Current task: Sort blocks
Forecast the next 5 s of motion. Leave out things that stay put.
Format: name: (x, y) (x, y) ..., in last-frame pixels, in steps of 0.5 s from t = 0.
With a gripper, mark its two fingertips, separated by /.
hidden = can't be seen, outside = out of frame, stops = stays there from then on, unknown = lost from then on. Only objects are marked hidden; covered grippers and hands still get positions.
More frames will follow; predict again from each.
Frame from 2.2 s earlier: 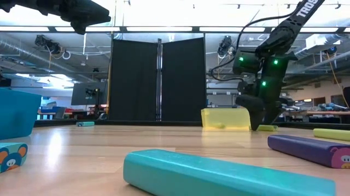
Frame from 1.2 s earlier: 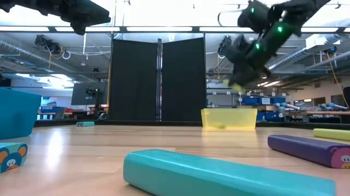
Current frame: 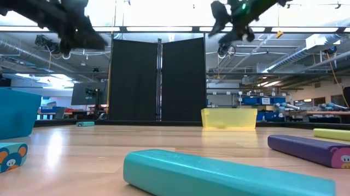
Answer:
teal block: (85, 124) (85, 124) (85, 124) (85, 124) (85, 124) (85, 124) (85, 124) (86, 124) (89, 124) (95, 112) (54, 75)
robot's left gripper: (105, 50)/(108, 45) (97, 96)/(105, 96) (82, 111)/(97, 113) (80, 117)/(94, 120) (84, 119)/(97, 120) (76, 109)/(90, 111) (78, 120)/(91, 124) (81, 123)/(94, 126) (86, 125)/(92, 126) (92, 115)/(96, 116) (60, 80)/(61, 78)
robot's right gripper: (207, 39)/(217, 44) (199, 13)/(210, 22) outside outside outside outside/(237, 5) (221, 9)/(234, 13) (221, 9)/(234, 13) stops

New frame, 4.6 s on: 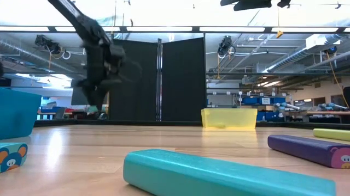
teal block: (96, 109) (44, 67) hidden hidden hidden hidden hidden hidden hidden hidden hidden
robot's left gripper: (94, 108)/(98, 109) (44, 71)/(43, 69) outside outside (96, 22)/(81, 7) outside outside (97, 0)/outside (101, 7)/outside (99, 11)/(86, 2) (100, 13)/(89, 4)
robot's right gripper: (220, 6)/(233, 10) (220, 7)/(233, 11) (220, 7)/(233, 11) (218, 4)/(231, 10) (206, 4)/(218, 13) (173, 18)/(185, 30) (145, 23)/(159, 35) (212, 69)/(229, 80) (189, 63)/(210, 80) (151, 59)/(175, 83) (131, 47)/(148, 68)

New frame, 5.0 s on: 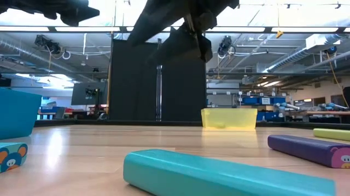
robot's left gripper: (100, 13)/(89, 4) (100, 14)/(89, 5) (99, 15)/(88, 5) (99, 16)/(88, 7) (100, 19)/(91, 10) (98, 18)/(92, 3) (89, 5)/outside (86, 5)/outside stops
robot's right gripper: (131, 47)/(148, 68) (197, 67)/(212, 78) (276, 87)/(297, 95) (124, 50)/(154, 86) (20, 54)/(64, 78) outside/(11, 104) outside/(0, 103) outside/(3, 102) outside outside outside

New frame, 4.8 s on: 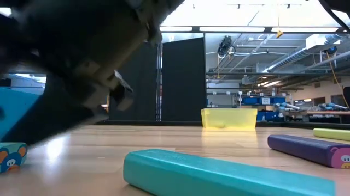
teal block with animal face: (10, 157) (12, 156) (14, 154) (11, 124) (7, 87) (3, 49) hidden hidden hidden hidden hidden
robot's left gripper: (86, 5)/outside (86, 5)/outside (86, 5)/outside (86, 5)/outside (86, 4)/outside (86, 0)/outside (85, 2)/outside outside (94, 31)/(75, 18) (44, 64)/outside outside
robot's right gripper: outside outside outside outside/(23, 78) outside/(15, 17) outside outside outside (154, 14)/(166, 26) (196, 0)/(203, 13) outside/(204, 10)

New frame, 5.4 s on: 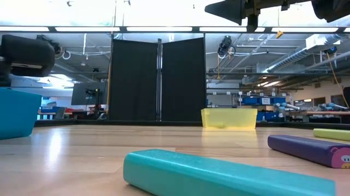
yellow block: hidden hidden (69, 101) (169, 81) (211, 78) (230, 122) (236, 126) (236, 126) (236, 126) hidden hidden
robot's left gripper: outside outside (76, 108)/(54, 114) (188, 81)/(186, 84) (213, 77)/(216, 76) (216, 89)/(222, 87) (203, 55)/(208, 52) (148, 18)/(148, 11) outside outside outside
robot's right gripper: outside/(204, 10) outside/(204, 10) outside outside outside outside outside outside outside/(139, 16) (111, 0)/(142, 43) (162, 161)/(208, 163)

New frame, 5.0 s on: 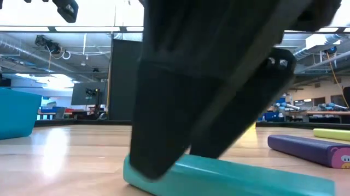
teal block: (225, 176) (248, 174) (264, 171) (216, 141) (73, 44) hidden hidden hidden hidden hidden hidden
robot's left gripper: outside outside outside outside outside outside outside outside (91, 15)/(89, 5) (101, 45)/(103, 36) outside
robot's right gripper: (162, 161)/(208, 163) outside/(221, 183) outside (171, 142)/(181, 137) (40, 18)/(56, 28) outside/(9, 6) outside outside outside/(147, 16) outside/(214, 9) outside/(214, 9)

